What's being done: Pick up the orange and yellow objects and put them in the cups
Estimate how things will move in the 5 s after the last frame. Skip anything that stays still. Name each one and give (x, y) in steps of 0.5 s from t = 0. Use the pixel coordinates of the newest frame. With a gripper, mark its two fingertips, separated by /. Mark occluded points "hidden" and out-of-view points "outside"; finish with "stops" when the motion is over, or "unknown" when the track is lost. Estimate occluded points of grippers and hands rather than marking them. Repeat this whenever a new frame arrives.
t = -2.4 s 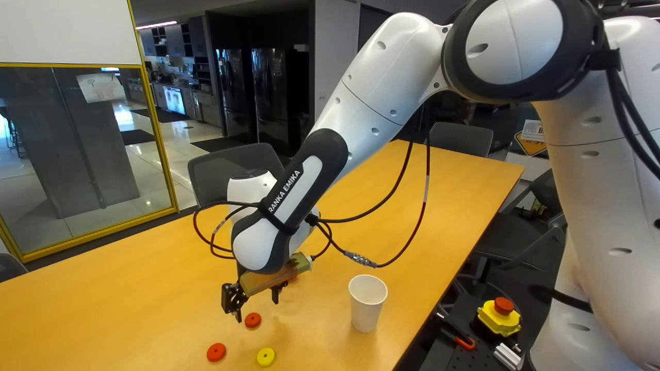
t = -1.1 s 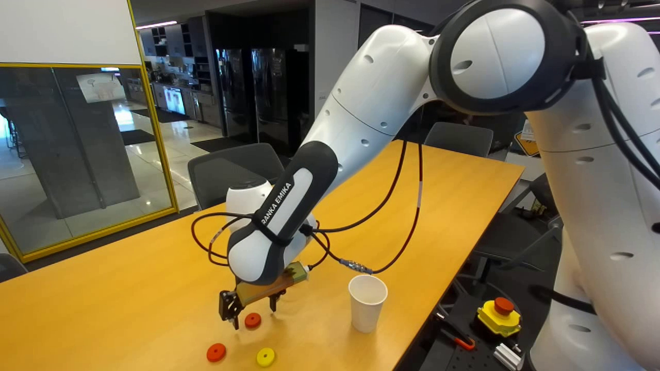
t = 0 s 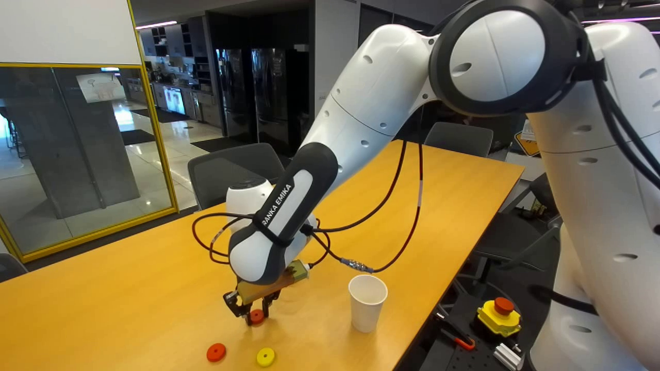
orange disc: (256, 316) (255, 283) (264, 240) (273, 251) (282, 261) (290, 271) (290, 271) (290, 271) hidden (290, 271) (290, 271)
gripper: (264, 314)/(250, 321) (258, 281)/(243, 288) (272, 239)/(258, 245) (295, 231)/(282, 235) (298, 236)/(285, 241) (300, 239)/(277, 247) (297, 236)/(267, 247) (268, 272)/(234, 294) (247, 324)/(209, 359) (233, 336)/outside (234, 336)/outside

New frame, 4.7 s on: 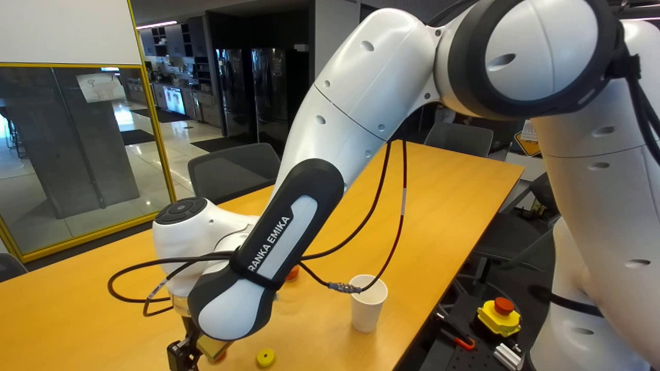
orange disc: (217, 352) (217, 352) (217, 352) (217, 352) (219, 349) (227, 334) (250, 286) (273, 239) (283, 239) (290, 267) (291, 269)
gripper: (232, 336)/outside (234, 336)/(200, 370) (238, 331)/(204, 363) (238, 332)/(204, 364) (229, 340)/(210, 357) (231, 332)/(216, 345) (252, 270)/(238, 278) (280, 234)/(268, 241) (290, 237)/(278, 243) (297, 236)/(277, 247) (307, 238)/(280, 253)

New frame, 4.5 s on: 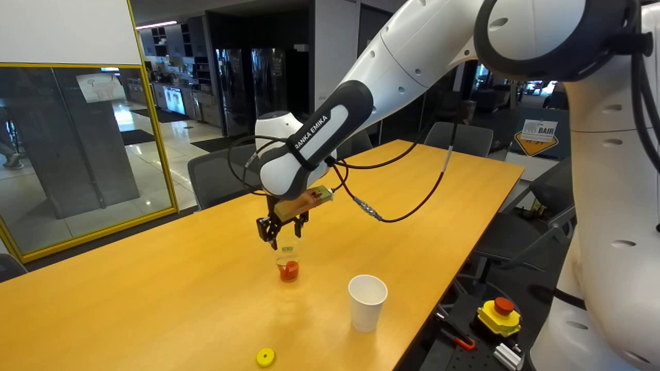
yellow disc: (266, 358) (266, 358) (266, 358) (266, 358) (266, 358) (266, 358) (266, 358) (266, 358) (267, 356) (271, 349) (286, 318)
gripper: (297, 236)/(276, 247) (307, 239)/(281, 254) (309, 273)/(280, 293) (294, 308)/(261, 329) (291, 326)/(257, 346) (289, 337)/(254, 360) (289, 339)/(254, 363) (289, 342)/(254, 368) (286, 345)/(256, 368) (278, 347)/(262, 359) (292, 312)/(278, 321)

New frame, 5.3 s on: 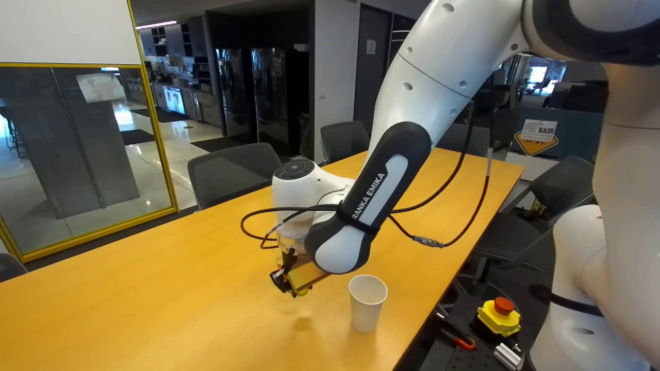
yellow disc: (300, 290) (326, 268) (342, 267) (357, 268) (363, 273) (367, 277) hidden hidden hidden hidden hidden
gripper: (307, 287)/(293, 295) (334, 266)/(320, 272) (355, 262)/(341, 269) (366, 265)/(351, 272) (369, 271)/(354, 277) (375, 276)/(360, 283) (377, 277)/(358, 286) (382, 270)/(350, 285) (376, 239)/(350, 256) (419, 209)/(401, 227) (454, 188)/(440, 202)

